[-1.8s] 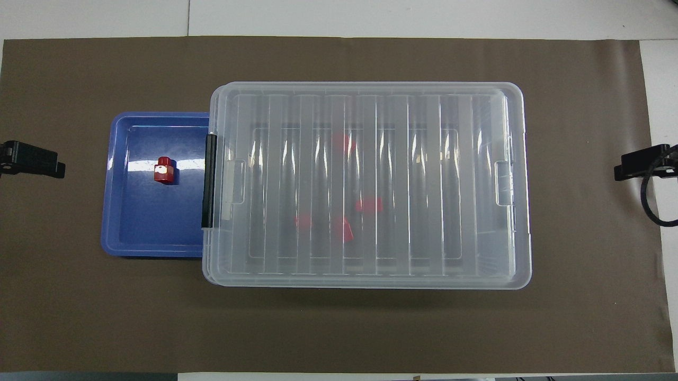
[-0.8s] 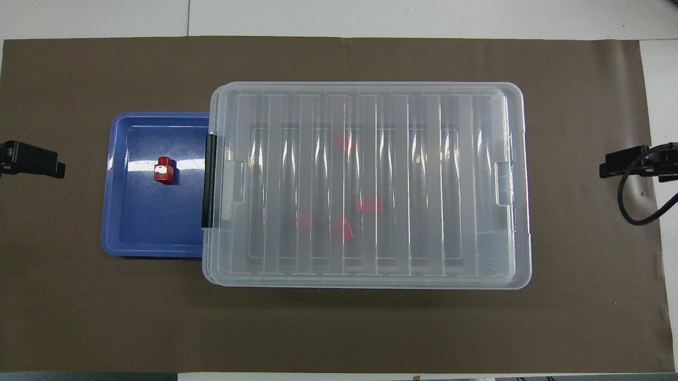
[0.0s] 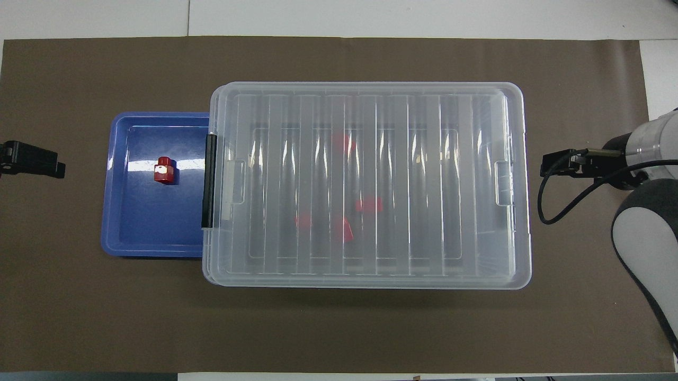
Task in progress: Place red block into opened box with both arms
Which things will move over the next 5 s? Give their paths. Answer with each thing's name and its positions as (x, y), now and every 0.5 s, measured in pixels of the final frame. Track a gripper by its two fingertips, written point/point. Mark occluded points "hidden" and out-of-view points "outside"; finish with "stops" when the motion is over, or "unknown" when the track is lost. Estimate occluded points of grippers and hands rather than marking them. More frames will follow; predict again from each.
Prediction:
clear ribbed plastic lid: (369, 185) (369, 185) (369, 185) (383, 185) (397, 185) (429, 186) (459, 186) (474, 187) (480, 187) stops
robot's left gripper: (53, 168)/outside (53, 168)/outside (53, 168)/outside (53, 168)/outside (53, 168)/outside (53, 168)/outside (53, 169)/outside (54, 171)/outside (80, 157)/(26, 158) (127, 159)/(82, 160) (172, 166)/(133, 164)
robot's right gripper: (585, 177)/(538, 169) (564, 175)/(520, 166) (558, 183)/(515, 175) (570, 183)/(527, 177) (592, 181)/(549, 179) (624, 181)/(582, 182) (650, 184)/(608, 187) (664, 187)/(622, 191) (668, 188)/(625, 192) (677, 174)/(631, 178) (672, 178)/(619, 180)

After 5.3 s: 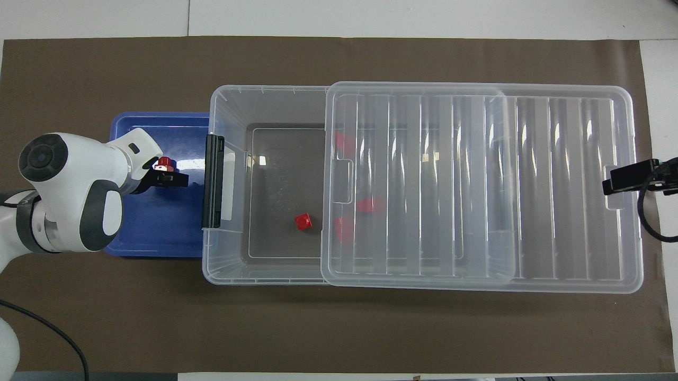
red block: (164, 170) (162, 168) (148, 166) (149, 169) hidden hidden hidden hidden hidden (291, 177) (291, 177)
robot's left gripper: (179, 178)/(144, 177) (168, 174)/(155, 174) (150, 171)/(136, 170) (146, 182)/(128, 179) (225, 190)/(209, 184) (269, 182)/(254, 178) (284, 181)/(271, 176) (294, 182)/(276, 175) (293, 183)/(256, 168) (265, 197)/(220, 183) (182, 184)/(131, 182)
robot's right gripper: (664, 188)/(609, 187) (652, 191)/(594, 191) (657, 191)/(599, 190) (677, 187)/(619, 183) (676, 187)/(617, 183) (675, 187)/(617, 183) (675, 187)/(617, 183) (675, 187)/(617, 183) (675, 187)/(617, 183) (674, 181)/(622, 179) outside/(674, 179)

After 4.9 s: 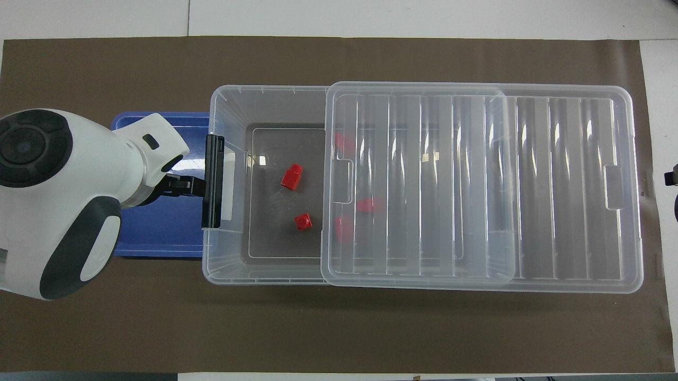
clear ribbed plastic lid: (481, 187) (481, 187) (481, 187) (478, 187) (463, 186) (441, 185) (417, 184) (394, 184) (382, 184) (372, 184) (368, 184)
robot's left gripper: (191, 187)/(140, 183) (135, 162)/(82, 166) (112, 159)/(56, 162) (109, 157)/(53, 161) (78, 159)/(20, 163) (47, 163)/outside (50, 169)/outside (53, 169)/outside (45, 164)/outside (49, 166)/outside (50, 168)/outside
robot's right gripper: (677, 179)/(667, 179) outside/(677, 187) (653, 190)/(653, 190) (636, 188)/(636, 188) (621, 185)/(620, 185) (591, 181)/(591, 181) (567, 179)/(567, 179) (546, 179)/(545, 179) (534, 180)/(533, 180) (530, 181)/(529, 181) (527, 181)/(526, 181)

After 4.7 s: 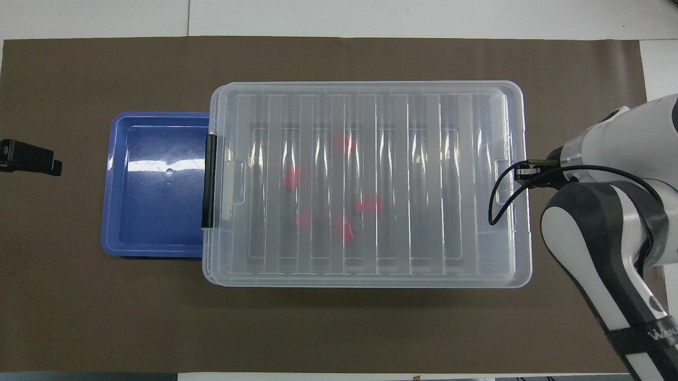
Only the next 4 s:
robot's right gripper: (527, 181)/(526, 181) (526, 181)/(526, 181) (534, 181)/(533, 181) (613, 180)/(611, 180) (644, 189)/(607, 183) (666, 189)/(608, 179) (665, 184)/(608, 177) stops

